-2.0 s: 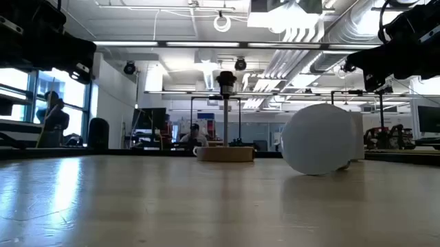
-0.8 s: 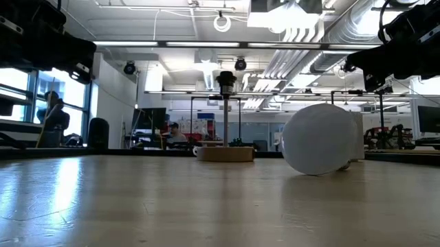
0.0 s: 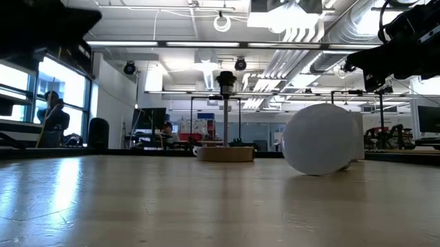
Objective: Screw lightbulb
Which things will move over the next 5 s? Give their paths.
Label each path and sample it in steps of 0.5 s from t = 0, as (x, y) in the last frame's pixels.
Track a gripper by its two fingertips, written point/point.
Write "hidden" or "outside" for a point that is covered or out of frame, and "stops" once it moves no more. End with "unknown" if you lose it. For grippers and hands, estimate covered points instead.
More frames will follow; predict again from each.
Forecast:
lamp base with wooden foot and black socket: (225, 123) (225, 123) (225, 123) (225, 123) (229, 110) (227, 96) (225, 113) (219, 115) stops
robot's left gripper: (101, 10)/(101, 10) (157, 63)/(157, 62) (208, 96)/(213, 94) (229, 120)/(234, 120) (233, 116)/(234, 116) (237, 96)/(238, 96) (230, 114)/(232, 114) (207, 110)/(213, 110) (184, 66)/(188, 61) (222, 72)/(232, 65) (251, 89)/(264, 84)
robot's right gripper: (348, 60)/(348, 60) (348, 59)/(348, 59) (348, 59)/(348, 60) (348, 59)/(348, 59) (348, 60)/(348, 60) (348, 59)/(348, 59) (348, 60)/(348, 60) (348, 60)/(348, 60) (348, 60)/(348, 60) (348, 60)/(348, 60) (367, 21)/(367, 21)

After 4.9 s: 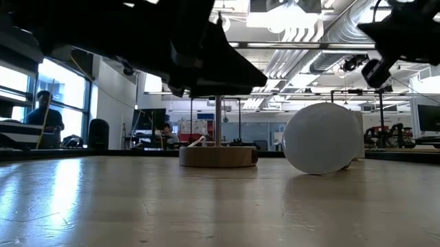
white lightbulb: (322, 139) (322, 139) (322, 139) (319, 139) (306, 139) (266, 81) (242, 0) (225, 4) (225, 1) (220, 10) (217, 11)
robot's left gripper: (250, 88)/(262, 81) (254, 96)/(265, 91) (210, 109)/(217, 104) (177, 123)/(184, 121) (176, 123)/(183, 122) (161, 113)/(169, 113) (178, 112)/(181, 109) (175, 89)/(176, 82) (196, 37)/(198, 33) (182, 33)/(185, 30) (182, 34)/(185, 31)
robot's right gripper: (360, 25)/(360, 25) (366, 77)/(363, 79) (351, 105)/(330, 110) (349, 141)/(321, 139) (324, 165)/(305, 162) (269, 92)/(261, 95) outside (220, 10)/(215, 19) (220, 1)/(216, 10) (212, 20)/(210, 28) (209, 23)/(207, 32)

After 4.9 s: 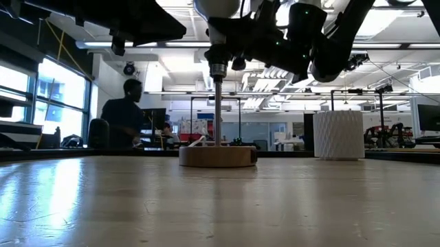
lamp base with wooden foot and black socket: (218, 115) (218, 115) (218, 115) (218, 115) (218, 115) (217, 115) (213, 115) (209, 115) stops
white lightbulb: (217, 11) (217, 12) (218, 12) (220, 12) (220, 15) (220, 16) (216, 13) (211, 11) (211, 9) (210, 8) (205, 9)
robot's right gripper: (209, 23)/(207, 31) (208, 26)/(206, 35) (210, 25)/(207, 35) (212, 22)/(207, 34) (214, 25)/(209, 39) (213, 28)/(210, 36) (213, 26)/(210, 33) (202, 29)/(200, 36) (202, 35)/(199, 45) (211, 32)/(207, 40) (218, 28)/(213, 36)

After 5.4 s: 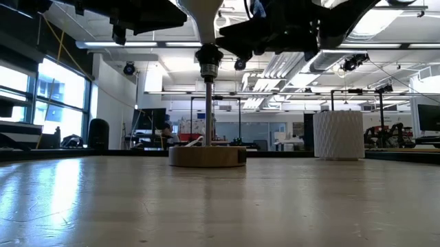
white lightbulb: (202, 10) (201, 10) (199, 10) (195, 10) (195, 9) (205, 6) (211, 5) (210, 11) stops
robot's left gripper: (182, 19)/(185, 16) (178, 15)/(180, 12) (178, 16)/(180, 13) (178, 16)/(180, 13) (177, 17)/(179, 14) (174, 23)/(177, 21) (176, 27)/(179, 25) (179, 12)/(181, 9) outside outside outside
robot's right gripper: (220, 31)/(214, 40) (216, 26)/(208, 37) (201, 25)/(197, 34) (198, 26)/(197, 30) (199, 8)/(198, 13) (221, 0)/(219, 8) (210, 17)/(208, 25) (209, 24)/(207, 31) (206, 30)/(205, 36) (206, 31)/(205, 38) (209, 30)/(207, 41)

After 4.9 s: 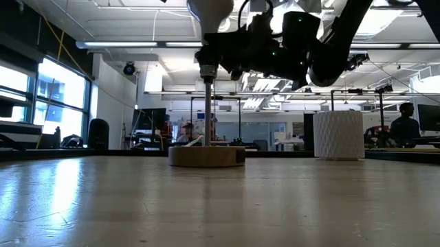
white lightbulb: (210, 14) (209, 13) (209, 13) (209, 13) (210, 14) (215, 25) (232, 67) (249, 109) (265, 142) (281, 142) (297, 143)
robot's left gripper: outside outside outside outside outside outside outside outside outside (185, 4)/(185, 4) (185, 10)/(185, 10)
robot's right gripper: (206, 36)/(204, 46) (224, 35)/(222, 44) (238, 33)/(239, 41) (238, 35)/(240, 42) (242, 31)/(242, 31) (254, 15)/(254, 15) (250, 40)/(250, 40) (259, 55)/(259, 55) (278, 89)/(281, 93) (293, 110)/(303, 119) (328, 131)/(341, 135)

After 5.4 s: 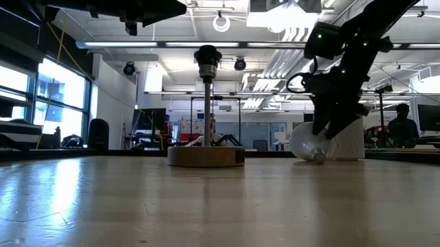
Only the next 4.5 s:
white lightbulb: (309, 143) (280, 143) (264, 130) (229, 52) (211, 12) (203, 13) (200, 14) stops
robot's left gripper: (185, 10)/(185, 10) (186, 11)/(186, 11) (186, 12)/(186, 12) (178, 17)/(178, 17) outside outside outside outside outside outside
robot's right gripper: (313, 135)/(326, 140) (284, 153)/(295, 157) (267, 155)/(273, 156) (224, 36)/(225, 43) (202, 8)/(201, 17) (191, 17)/(190, 26) (188, 20)/(188, 28) stops

